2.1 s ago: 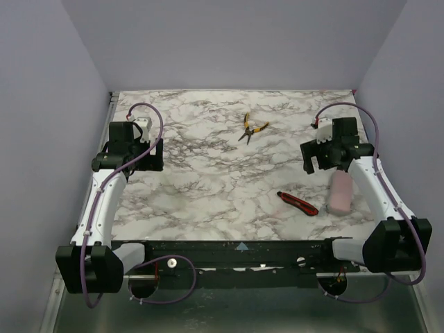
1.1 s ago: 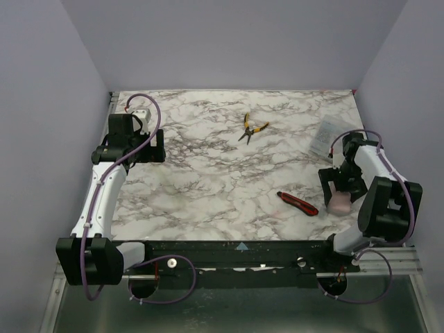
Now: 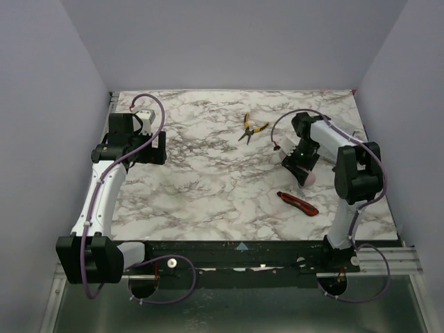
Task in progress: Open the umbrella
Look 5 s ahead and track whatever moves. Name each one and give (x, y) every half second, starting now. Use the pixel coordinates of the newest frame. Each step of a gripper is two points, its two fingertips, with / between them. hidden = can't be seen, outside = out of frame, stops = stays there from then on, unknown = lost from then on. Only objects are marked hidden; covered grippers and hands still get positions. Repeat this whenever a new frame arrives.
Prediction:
pink zippered case: (298, 166) (252, 166) (230, 167) (219, 180) (215, 183) (210, 186) (209, 187) (217, 172) (223, 159) (223, 157) (232, 164)
robot's left gripper: (142, 153)/(166, 156) (138, 156)/(161, 153) (145, 165)/(167, 161) (145, 166)/(166, 160) (143, 168)/(158, 156) (145, 178)/(162, 168) (149, 183)/(165, 173) (159, 183)/(173, 174) (167, 173)/(184, 173) (156, 165)/(177, 166) (163, 164)/(179, 174)
robot's right gripper: (301, 184)/(308, 173) (243, 177)/(248, 166) (238, 188)/(244, 177) (215, 192)/(222, 182) (238, 189)/(223, 169) (226, 187)/(207, 173) (219, 190)/(199, 178) (230, 182)/(214, 168) (242, 173)/(233, 152) (228, 170)/(234, 151) (241, 180)/(243, 164)

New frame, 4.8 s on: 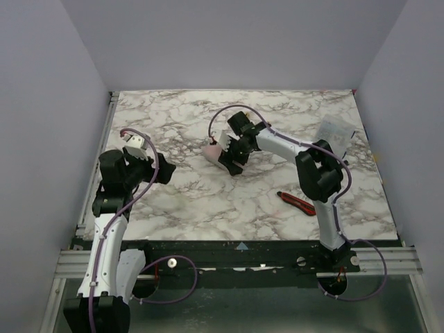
pink zippered case: (223, 159) (246, 173) (246, 180) (250, 182) (254, 186) (258, 189) (260, 191) (260, 191) (260, 191) (255, 189) (250, 180)
robot's left gripper: (155, 160)/(175, 165) (195, 187)/(197, 201) (216, 186)/(213, 194) (225, 186)/(223, 191) (237, 204)/(237, 210) (236, 201)/(237, 207) (238, 188)/(239, 196) (241, 194)/(240, 198) (238, 196)/(238, 197) (233, 192)/(233, 192) (230, 189)/(230, 189)
robot's right gripper: (232, 174)/(236, 160) (262, 182)/(255, 166) (263, 183)/(251, 171) (267, 184)/(254, 172) (278, 191)/(264, 180) (278, 192)/(264, 181) (278, 192)/(264, 181) (278, 192)/(264, 181) (276, 191)/(262, 181) (274, 190)/(264, 178) (268, 188)/(264, 176)

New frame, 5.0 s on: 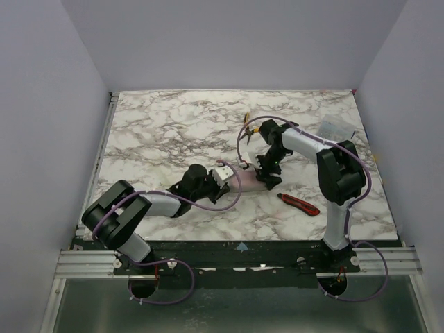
pink zippered case: (250, 180) (249, 176) (252, 176) (255, 176) (253, 178) (251, 178) (246, 173) (241, 166) (245, 169) (251, 175) (253, 177)
robot's left gripper: (230, 189)/(230, 190) (228, 179)/(228, 180) (229, 177)/(229, 177) (231, 175)/(231, 175) (229, 176)/(229, 177) (230, 180)/(231, 180) (231, 179)/(232, 180) (240, 185)/(240, 185) (235, 186)/(236, 187) (229, 186)/(230, 186) (232, 187)/(232, 188)
robot's right gripper: (269, 188)/(264, 176) (263, 188)/(265, 176) (253, 179)/(259, 169) (246, 173)/(251, 170) (247, 175)/(248, 175) (246, 174)/(248, 174) (241, 169)/(245, 169) (238, 156)/(242, 157) (248, 158)/(264, 161) (267, 167)/(275, 149) (263, 183)/(254, 161)

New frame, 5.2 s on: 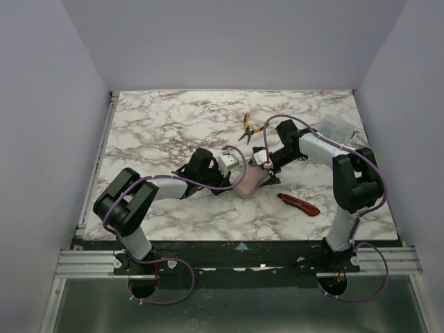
pink zippered case: (253, 178) (250, 176) (249, 176) (252, 173) (254, 173) (253, 174) (250, 176) (247, 174) (245, 171) (244, 169) (241, 171)
robot's left gripper: (232, 187)/(232, 187) (229, 187)/(230, 187) (230, 187)/(231, 187) (232, 184)/(233, 184) (230, 178)/(230, 178) (230, 177)/(230, 177) (227, 179)/(228, 180) (235, 182)/(236, 182) (239, 183)/(240, 183) (233, 167)/(243, 178) (213, 155)/(226, 162)
robot's right gripper: (259, 186)/(248, 165) (255, 184)/(249, 167) (254, 182)/(252, 167) (251, 176)/(256, 164) (251, 179)/(258, 168) (245, 168)/(247, 166) (244, 170)/(245, 170) (240, 163)/(241, 163) (239, 160)/(239, 160) (237, 161)/(244, 158) (239, 170)/(243, 164)

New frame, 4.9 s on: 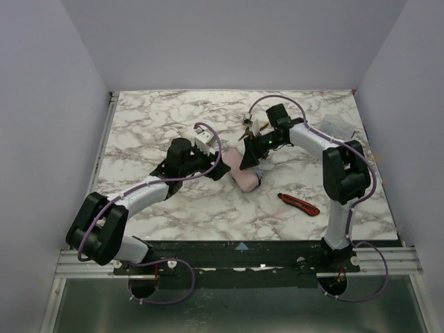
pink zippered case: (241, 170) (238, 173) (238, 174) (238, 174) (234, 175) (232, 177) (228, 176) (225, 168) (224, 167) (223, 169) (196, 173)
lavender folding umbrella: (245, 171) (241, 174) (241, 175) (241, 175) (239, 174) (236, 174) (235, 168) (235, 144) (245, 127) (262, 119) (262, 119)
robot's left gripper: (218, 159)/(230, 167) (211, 135)/(228, 141) (221, 145)/(242, 149) (217, 155)/(239, 159) (209, 159)/(229, 160) (204, 170)/(218, 170) (200, 171)/(210, 170) (188, 162)/(205, 162) (213, 137)/(224, 153) (237, 172)/(234, 183) (204, 175)/(201, 183)
robot's right gripper: (239, 168)/(245, 163) (237, 172)/(240, 167) (255, 161)/(261, 160) (247, 167)/(253, 166) (238, 169)/(248, 166) (229, 177)/(240, 169) (233, 172)/(234, 172) (232, 142)/(234, 141) (246, 116)/(248, 117) (258, 119)/(261, 120) (259, 119)/(261, 120)

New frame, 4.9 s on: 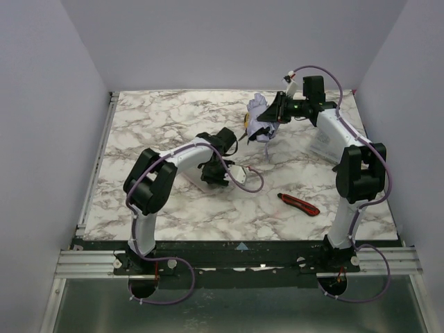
pink zippered case: (205, 173) (157, 172) (146, 172) stops
lavender folding umbrella: (262, 119) (262, 119) (262, 119) (257, 102) (248, 80) (239, 78) (241, 71) (243, 71) (244, 71) stops
robot's left gripper: (213, 175)/(209, 183) (166, 174)/(165, 182) (164, 149)/(166, 167) (180, 104)/(199, 120) (216, 119)/(232, 133) (232, 104)/(241, 112) (238, 114)/(238, 114) (235, 126)/(236, 126) (235, 137)/(235, 137) (218, 109)/(224, 123) (240, 109)/(241, 118)
robot's right gripper: (259, 119)/(261, 120) (259, 119)/(262, 120) (259, 119)/(261, 120) (257, 101)/(259, 102) (247, 81)/(248, 82) (238, 79)/(239, 80) (241, 71)/(242, 73) (244, 66)/(245, 68) (246, 64)/(248, 65) (246, 66)/(247, 65) (246, 70)/(245, 69)

